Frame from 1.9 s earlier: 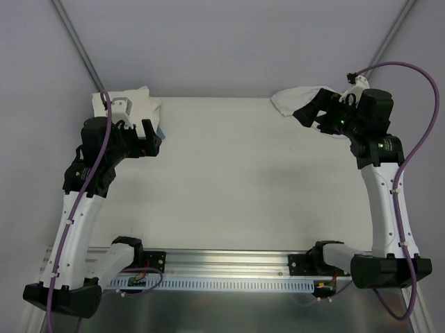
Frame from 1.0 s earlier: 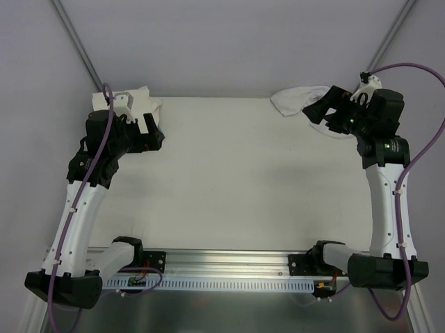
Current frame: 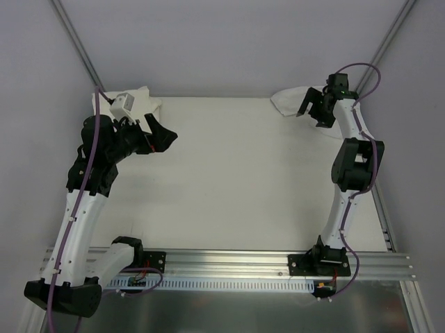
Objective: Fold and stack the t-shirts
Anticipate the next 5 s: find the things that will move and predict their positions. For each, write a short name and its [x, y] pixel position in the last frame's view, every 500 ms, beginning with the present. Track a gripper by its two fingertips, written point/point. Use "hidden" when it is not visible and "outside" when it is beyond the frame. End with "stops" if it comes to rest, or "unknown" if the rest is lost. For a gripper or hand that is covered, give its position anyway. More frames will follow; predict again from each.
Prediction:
white t-shirt: [316, 109] [316, 109] [316, 109] [316, 108] [317, 112] [316, 133] [315, 146] [314, 157] [310, 159] [305, 160] [296, 177]
robot's left gripper: [155, 135]/[176, 134] [155, 139]/[176, 137] [158, 136]/[179, 133] [160, 135]/[181, 132] [164, 134]/[184, 132] [176, 133]/[194, 132] [213, 140]/[227, 141] [247, 136]/[260, 137] [267, 122]/[279, 120] [266, 129]/[278, 126] [260, 142]/[272, 139]
robot's right gripper: [298, 116]/[317, 125] [305, 119]/[321, 130] [309, 118]/[322, 128] [317, 124]/[317, 124] [320, 145]/[320, 145] [338, 175]/[338, 175] [346, 161]/[346, 161] [342, 162]/[342, 162] [330, 177]/[330, 177] [306, 181]/[306, 181] [289, 199]/[289, 199]

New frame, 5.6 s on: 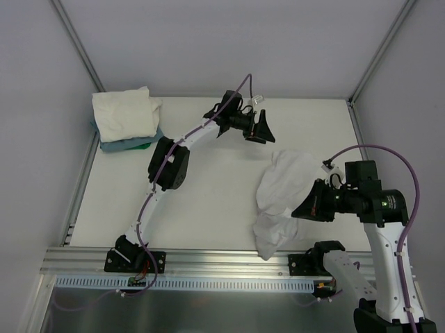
white t-shirt: [284, 198] [284, 198] [284, 198] [284, 198] [284, 198] [275, 182] [261, 150] [250, 131] [231, 127] [198, 164] [126, 180]
robot's left gripper: [267, 142]/[275, 140] [280, 169]/[291, 169] [274, 165]/[287, 167] [275, 160]/[288, 162] [281, 159]/[282, 159] [270, 140]/[270, 140] [234, 76]/[234, 76] [189, 73]/[189, 73] [132, 70]/[133, 70] [60, 113]/[60, 113] [136, 92]/[137, 92]
robot's right gripper: [293, 214]/[293, 214] [292, 213]/[292, 213] [292, 213]/[292, 213] [292, 212]/[292, 212] [292, 212]/[292, 212] [293, 212]/[293, 212] [306, 193]/[306, 193] [342, 129]/[342, 129] [378, 95]/[378, 95] outside [373, 117]/[373, 117]

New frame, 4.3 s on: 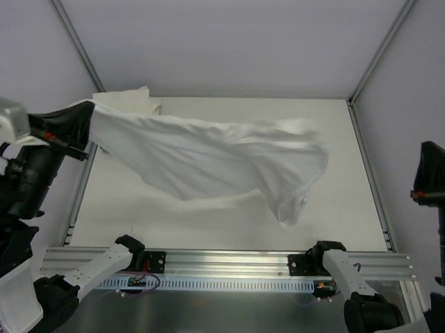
white t-shirt: [224, 157] [151, 174] [161, 173] [216, 162] [219, 169] [219, 173] [219, 173] [219, 173] [219, 172] [218, 171] [237, 155]
robot's left gripper: [90, 100]/[91, 101] [109, 98]/[110, 98] [172, 81]/[172, 81] [204, 106]/[205, 106] [188, 149]/[189, 149] [187, 149]/[187, 149] [186, 146]/[187, 146] [185, 143]/[185, 143] [184, 142]/[184, 142] [183, 142]/[184, 142] [164, 127]/[164, 127]
robot's right gripper: [430, 139]/[430, 139] [396, 118]/[396, 118] [365, 129]/[365, 129] [315, 137]/[336, 148] [286, 149]/[304, 161] [266, 168]/[282, 180] [257, 168]/[272, 178] [254, 167]/[268, 175] [248, 170]/[256, 174] [254, 175]/[254, 175] [309, 103]/[309, 103]

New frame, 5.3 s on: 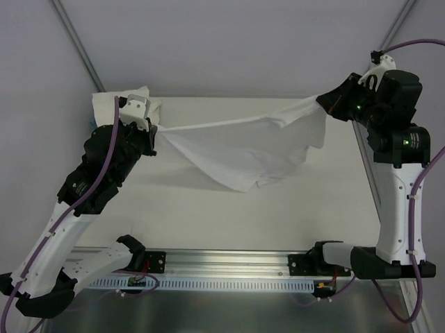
white t-shirt: [252, 143] [239, 159] [286, 201] [324, 215] [300, 198] [296, 200] [296, 200] [296, 200] [296, 200] [296, 199] [288, 197]
robot's left gripper: [155, 126]/[155, 126] [121, 111]/[122, 112] [79, 137]/[80, 137] [133, 119]/[134, 120] [200, 117]/[201, 117] [233, 178]/[234, 178] [243, 197]/[244, 197] [249, 205]/[260, 203] [256, 215]/[266, 215] [265, 217]/[265, 217] [246, 187]/[246, 187]
robot's right gripper: [320, 98]/[320, 98] [366, 116]/[366, 116] [409, 140]/[409, 140] [354, 106]/[354, 106] [336, 103]/[336, 103] [332, 111]/[332, 111] stops

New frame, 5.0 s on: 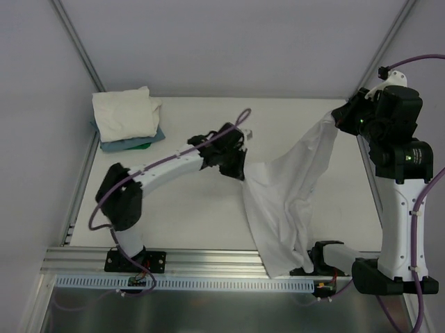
white t-shirt: [287, 197] [250, 141] [238, 146] [235, 171] [245, 179] [242, 166] [235, 137] [232, 101] [232, 162] [238, 165] [237, 167]
robot's left gripper: [242, 178]/[242, 178] [185, 113]/[185, 113] [138, 116]/[138, 116] [135, 129]/[136, 129] [184, 125]/[184, 125] [189, 120]/[190, 120] [179, 98]/[179, 98] [125, 77]/[126, 77] [116, 113]/[117, 113] [145, 109]/[146, 109] [183, 126]/[183, 126]
robot's right gripper: [335, 111]/[335, 111] [338, 107]/[338, 107] [368, 114]/[368, 114] [366, 129]/[366, 129] [318, 117]/[318, 117] [293, 105]/[293, 105] [295, 85]/[295, 85] [349, 67]/[349, 67] [363, 104]/[363, 104] [331, 86]/[331, 86] [294, 102]/[294, 102]

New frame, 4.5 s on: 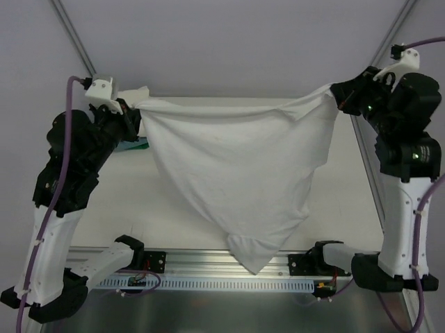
white t-shirt: [238, 164] [237, 167] [236, 167] [235, 164] [234, 163] [234, 163] [234, 163] [234, 166] [232, 174] [231, 180] [231, 180]
robot's left gripper: [142, 109]/[143, 109] [181, 125]/[182, 125] [191, 128]/[191, 128] [175, 112]/[188, 114] [156, 120]/[181, 120] [160, 171]/[184, 169] [170, 180]/[192, 177] [171, 183]/[193, 180] [167, 203]/[190, 198] [167, 174]/[191, 168] [171, 131]/[195, 127]
robot's right gripper: [334, 86]/[334, 86] [296, 101]/[296, 101] [280, 104]/[280, 104] [273, 96]/[283, 102] [286, 105]/[303, 113] [280, 163]/[299, 171] [275, 178]/[294, 186] [263, 179]/[282, 186] [273, 197]/[293, 204] [282, 170]/[303, 177] [278, 110]/[293, 120]

